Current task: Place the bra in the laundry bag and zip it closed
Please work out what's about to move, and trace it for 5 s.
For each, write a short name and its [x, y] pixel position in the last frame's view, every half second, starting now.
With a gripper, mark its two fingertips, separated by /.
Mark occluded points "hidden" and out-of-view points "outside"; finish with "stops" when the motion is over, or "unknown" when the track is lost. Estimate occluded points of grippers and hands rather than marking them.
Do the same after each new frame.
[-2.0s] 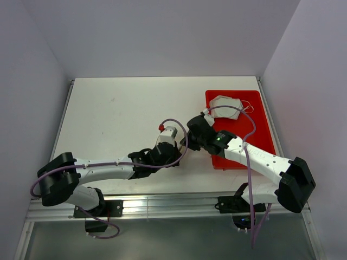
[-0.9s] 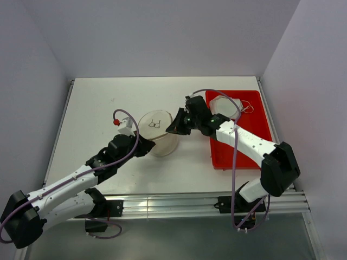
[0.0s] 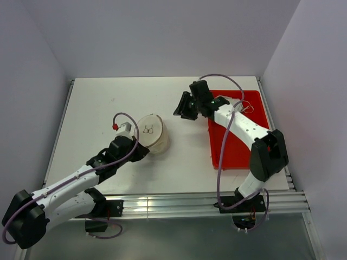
round beige mesh laundry bag: [152, 134] [156, 135] [159, 137] [159, 138] [158, 137] [159, 131] [154, 126] [150, 133] [152, 134] stops
robot's left gripper: [148, 150]/[148, 150] [156, 152]/[156, 152] [161, 153]/[161, 153] [159, 153]/[159, 153] [156, 150]/[156, 150] [151, 153]/[151, 153] [145, 149]/[145, 149] [149, 153]/[149, 153] [159, 153]/[159, 153] [164, 152]/[164, 152] [164, 153]/[164, 153]
robot's right gripper: [174, 114]/[181, 117] [162, 142]/[169, 144] [159, 146]/[164, 149] [160, 146]/[160, 146] [158, 142]/[158, 142] [171, 134]/[171, 134] [169, 123]/[171, 123] [163, 105]/[170, 105] [169, 149]/[175, 151] [164, 145]/[170, 149] [164, 146]/[164, 146]

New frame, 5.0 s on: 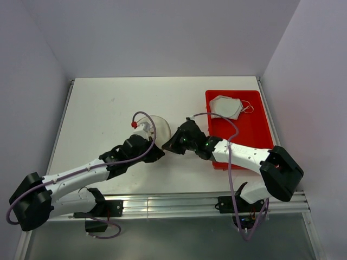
round beige mesh laundry bag: [154, 134] [156, 131] [151, 126] [152, 127] [153, 128] [153, 131] [152, 132] [152, 131] [155, 113] [160, 118] [160, 119]
robot's left gripper: [164, 153]/[164, 153] [149, 146]/[149, 146] [144, 143]/[144, 143] [148, 147]/[148, 147] [158, 146]/[158, 146] [161, 147]/[161, 147] [152, 147]/[152, 147] [150, 146]/[151, 145] [131, 131]/[142, 128] stops
robot's right gripper: [164, 146]/[164, 146] [171, 133]/[171, 133] [167, 118]/[168, 118] [165, 116]/[171, 117] [165, 142]/[171, 144] [161, 139]/[165, 141] [162, 139]/[162, 139] [160, 137]/[160, 137] [152, 107]/[153, 107] [158, 111]/[169, 116] [196, 113]/[211, 118]

